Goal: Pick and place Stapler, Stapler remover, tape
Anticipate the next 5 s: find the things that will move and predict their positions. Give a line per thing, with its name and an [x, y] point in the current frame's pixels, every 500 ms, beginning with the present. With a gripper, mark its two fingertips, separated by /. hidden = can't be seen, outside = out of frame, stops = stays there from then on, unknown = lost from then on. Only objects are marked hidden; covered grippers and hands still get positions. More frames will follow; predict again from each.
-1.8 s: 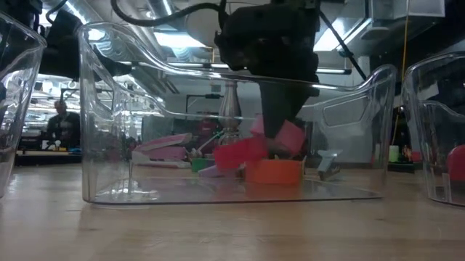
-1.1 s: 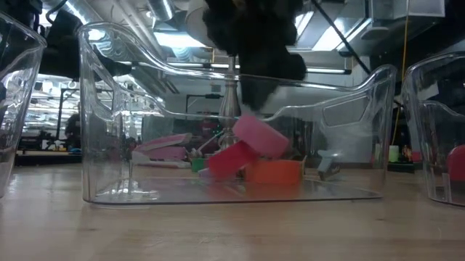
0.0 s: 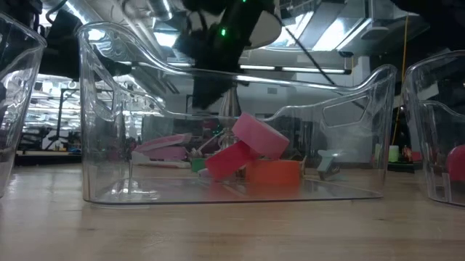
clear plastic bin: [236, 126] [236, 126] [236, 126] [236, 126] [236, 126] [236, 126] [236, 126] [236, 126] [236, 126] [236, 126] [246, 127]
green tape roll: [206, 165] [206, 165] [206, 165] [198, 101] [204, 80] [242, 73] [258, 70] [276, 82] [275, 100] [291, 120] [288, 129]
robot's right gripper: [195, 107]/[202, 109] [200, 171]/[206, 170] [201, 169]/[203, 168] [190, 105]/[191, 106] [191, 78]/[192, 80] [244, 78]/[244, 80] [263, 76]/[261, 78] [279, 90]/[276, 90] [268, 102]/[267, 104] [282, 122]/[282, 125] [271, 117]/[272, 125]

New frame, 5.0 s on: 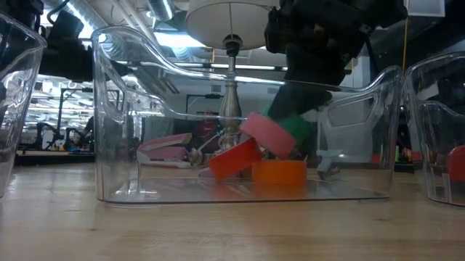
clear plastic bin: [246, 127] [246, 127] [246, 127] [246, 127] [246, 127] [246, 127] [243, 107] [247, 126] stops
robot's right gripper: [271, 117]/[272, 125] [257, 85]/[261, 95] [227, 74]/[231, 80] [207, 93]/[212, 96] [214, 105]/[217, 107] [221, 148]/[221, 147] [219, 160]/[218, 158] [222, 150]/[219, 152] [224, 132]/[215, 129] [212, 147]/[200, 143] [205, 164]/[194, 160]

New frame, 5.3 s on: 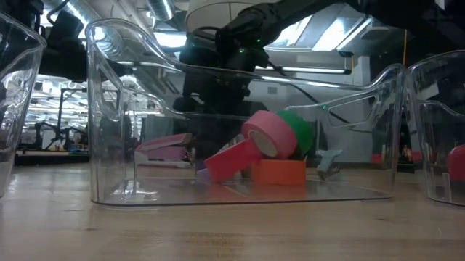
dark blue tape roll: [210, 164] [205, 157] [192, 165] [193, 167] [195, 166] [204, 143] [213, 109] [214, 113] [215, 117] [209, 138] [199, 153]
robot's right gripper: [205, 164]/[200, 162] [202, 162]/[197, 160] [204, 157]/[193, 153] [197, 168]/[188, 163] [193, 177]/[188, 173] [197, 146]/[195, 144] [204, 85]/[202, 84] [194, 39]/[191, 41] [198, 107]/[197, 106] [203, 133]/[202, 129] [201, 132]/[200, 124]

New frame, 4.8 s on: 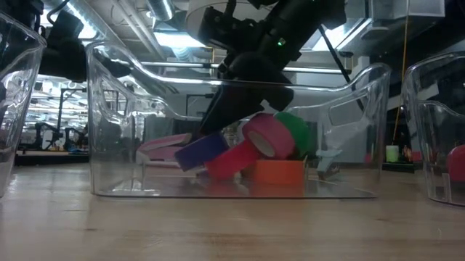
clear plastic bin: [237, 131] [236, 132] [236, 132] [236, 132] [237, 131] [237, 130] [237, 130] [237, 130] [237, 130] [209, 127] [172, 124]
pink tape roll: [268, 136] [268, 136] [268, 136] [268, 136] [268, 136] [268, 136] [268, 136] [268, 136] [268, 136] [244, 136] [211, 136]
red tape roll: [232, 159] [232, 159] [232, 159] [232, 159] [232, 159] [232, 159] [232, 159] [232, 159] [232, 159] [209, 157] [179, 154]
orange tape roll: [277, 172] [277, 172] [277, 172] [277, 172] [277, 172] [277, 172] [277, 172] [277, 172] [277, 172] [253, 170] [218, 166]
green tape roll: [290, 135] [290, 135] [290, 135] [290, 135] [290, 135] [290, 135] [290, 135] [290, 135] [290, 135] [266, 135] [231, 136]
dark blue tape roll: [202, 152] [195, 154] [195, 154] [195, 154] [195, 154] [195, 154] [195, 154] [195, 154] [195, 154] [173, 153] [144, 152]
robot's right gripper: [204, 134]/[204, 128] [180, 109]/[183, 105] [234, 59]/[227, 69] [281, 51]/[265, 72] [294, 105]/[280, 123] [273, 110]/[265, 121] [265, 44]/[256, 63] [283, 78]/[277, 90] [308, 101]/[298, 113] [298, 121]/[297, 122] [225, 111]/[225, 111]

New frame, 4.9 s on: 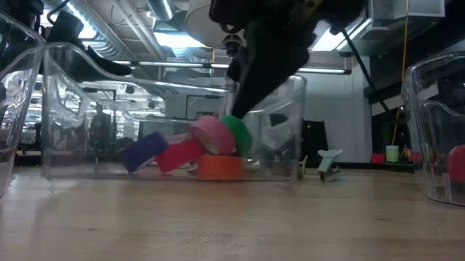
clear plastic bin: [173, 123] [168, 128] [163, 133] [158, 138] stops
pink tape roll: [213, 136] [204, 137] [198, 138] [193, 140] stops
red tape roll: [179, 154] [176, 152] [172, 153] [168, 154] stops
orange tape roll: [220, 167] [210, 162] [204, 163] [200, 165] stops
green tape roll: [233, 136] [222, 137] [223, 145] [227, 154] stops
light blue staple remover: [329, 165] [329, 165] [329, 165] [329, 165] [329, 165] [329, 165] [328, 164] [323, 164] [314, 161] [313, 158] [298, 131]
beige and black staple remover: [290, 165] [290, 165] [290, 165] [290, 165] [290, 165] [290, 165] [290, 165] [290, 165] [280, 165] [273, 165] [272, 165]
robot's right gripper: [237, 114]/[237, 115] [206, 113]/[206, 114] [185, 104]/[185, 105] [232, 70]/[227, 81] [302, 109]/[296, 113] [330, 122]/[322, 122] [352, 141]/[355, 148] [332, 155]/[340, 161] [325, 157]/[327, 159] [327, 159]/[328, 159] [315, 125]/[315, 126]

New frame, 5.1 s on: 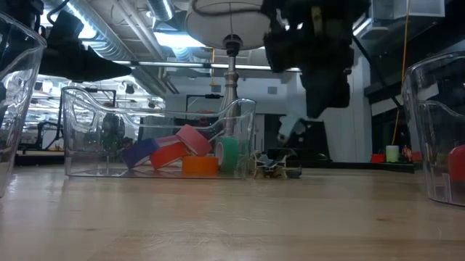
light blue staple remover: [294, 123] [248, 64] [195, 2] [195, 17] [195, 31] [198, 36] [200, 42] [203, 46] hidden hidden hidden
robot's left gripper: [129, 72]/[130, 71] [129, 71]/[130, 71] [129, 72]/[130, 71] [130, 70]/[128, 58] [130, 72]/[128, 51] [130, 83]/[131, 61] [130, 82]/[131, 60] [131, 79]/[130, 57] [138, 50]/[132, 25] [152, 47]/[148, 22] [174, 35]/[170, 10]
robot's right gripper: [312, 116]/[312, 116] [282, 56]/[282, 56] outside [186, 16]/[186, 16] [193, 47]/[193, 47] [195, 60]/[195, 60] [191, 64]/[191, 64] [189, 59]/[190, 60] [184, 42]/[184, 43] [183, 36]/[183, 36] [182, 35]/[182, 35]

